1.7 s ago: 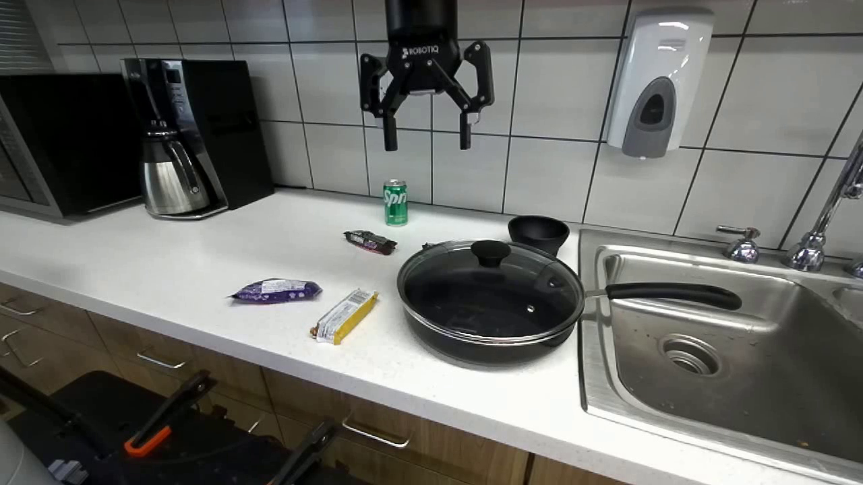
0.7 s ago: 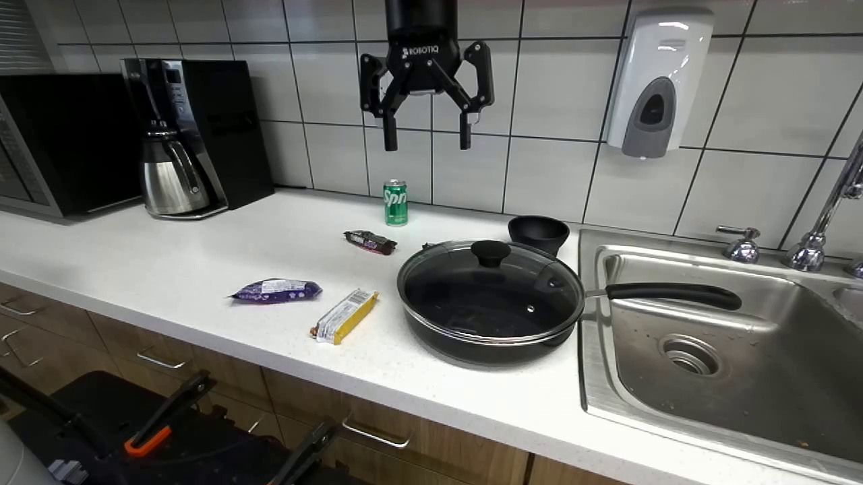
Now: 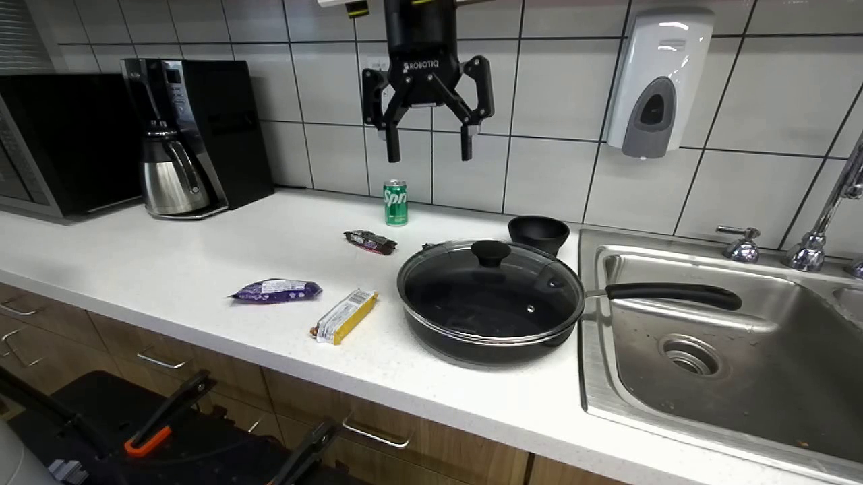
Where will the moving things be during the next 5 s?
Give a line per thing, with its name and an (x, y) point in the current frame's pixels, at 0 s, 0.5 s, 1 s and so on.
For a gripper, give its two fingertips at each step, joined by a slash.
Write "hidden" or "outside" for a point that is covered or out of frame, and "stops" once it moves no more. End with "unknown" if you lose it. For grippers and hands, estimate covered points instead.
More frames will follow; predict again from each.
glass pan lid with black knob: (491, 290) (491, 290) (491, 290) (491, 290) (491, 290) (491, 290) (491, 290) (489, 280) (487, 267) (472, 251) (430, 240)
gripper: (467, 159)/(398, 162) (487, 204)/(422, 202) (515, 232)/(451, 226) (523, 252)/(463, 242) (527, 256)/(468, 245) (524, 259)/(467, 249) (522, 261)/(469, 253) (511, 262)/(474, 256) (513, 249)/(474, 244) (494, 219)/(456, 218) (453, 211)/(417, 212)

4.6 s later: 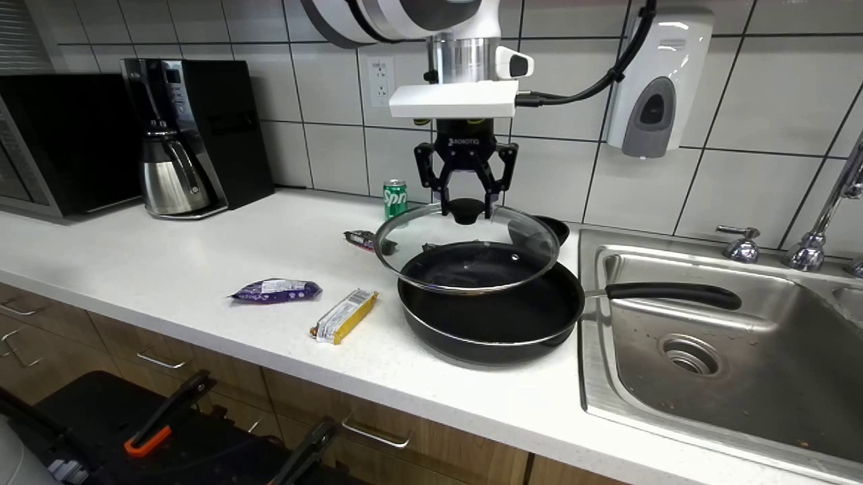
glass pan lid with black knob: (467, 247) (421, 238) (376, 230) (348, 224) (325, 214) (296, 215) (276, 221) (261, 228) (256, 241) stops
gripper: (487, 216)/(448, 215) (444, 210)/(407, 211) (394, 203)/(360, 205) (369, 201)/(336, 204) (342, 188)/(311, 192) (312, 192)/(283, 197) (294, 199)/(265, 203) (279, 206)/(249, 210) (275, 219)/(245, 223) (275, 218)/(244, 223) (282, 196)/(239, 203)

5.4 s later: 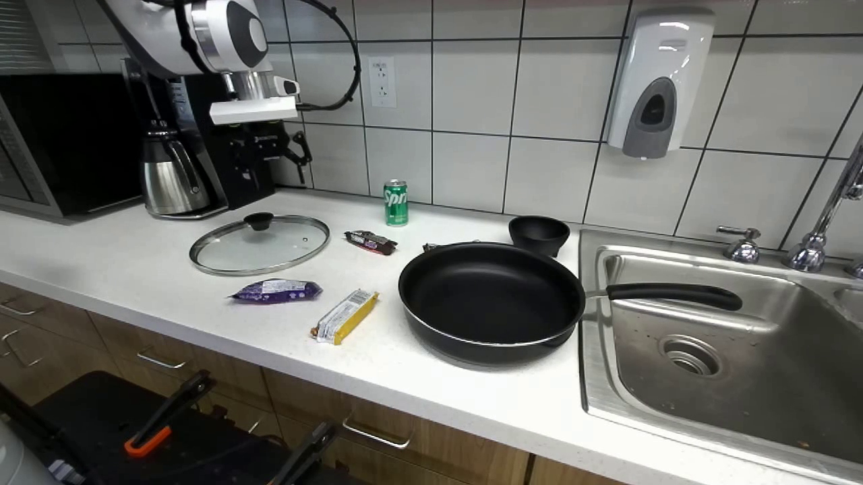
gripper: (302, 182)/(260, 189) (333, 176)/(291, 181) (332, 177)/(290, 182) (332, 177)/(290, 182) (349, 181)/(308, 184) (360, 193)/(321, 190) (359, 206)/(317, 206) (360, 215)/(318, 221) (364, 220)/(326, 230) stops

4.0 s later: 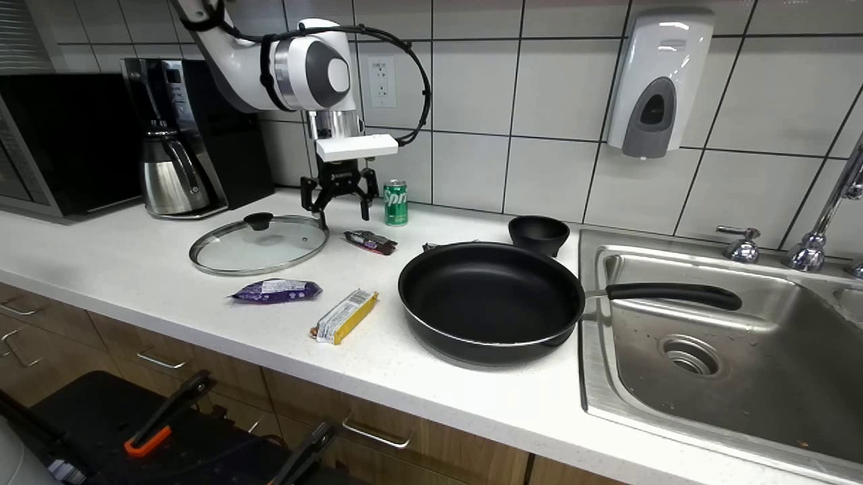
dark wrapped snack bar: (369, 241) (369, 241) (369, 241) (369, 241) (369, 241) (369, 241) (369, 241) (364, 244) (368, 239) (370, 222) (379, 211)
gripper: (364, 220)/(326, 230) (367, 222)/(331, 232) (368, 222)/(331, 232) (368, 222)/(332, 232) (373, 224)/(337, 234) (376, 231)/(342, 242) (375, 236)/(343, 246) (368, 239)/(356, 243) (367, 240)/(363, 241) (369, 220)/(366, 221) (377, 209)/(373, 210)

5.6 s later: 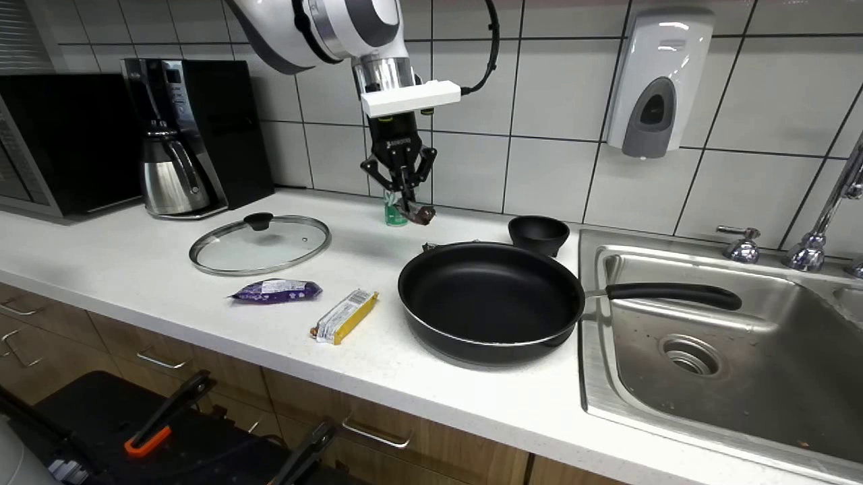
dark wrapped snack bar: (414, 212) (443, 233) (464, 253) (460, 265) (449, 283) (454, 303) stops
gripper: (412, 209)/(408, 211) (440, 224)/(435, 225) (462, 246)/(456, 247) (458, 255)/(452, 256) (448, 272)/(442, 274) (465, 255)/(429, 264) (475, 223)/(423, 238) (475, 208)/(426, 220) (454, 209)/(410, 214) (448, 221)/(406, 221) (448, 224)/(406, 223)

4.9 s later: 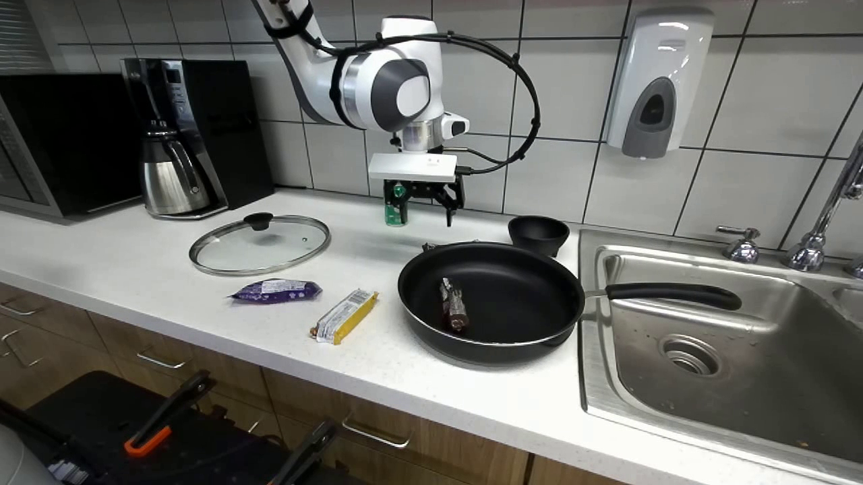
dark wrapped snack bar: (444, 249) (444, 249) (444, 249) (444, 249) (444, 249) (446, 250) (448, 251) (446, 242) (445, 232) (445, 226) (448, 224)
gripper: (448, 224)/(406, 223) (450, 229)/(408, 227) (455, 242)/(414, 237) (455, 245)/(417, 238) (458, 253)/(421, 244) (461, 252)/(428, 243) (454, 253)/(442, 250) (452, 248)/(449, 247) (448, 241)/(446, 241) (448, 218)/(446, 218) (447, 212)/(445, 212)

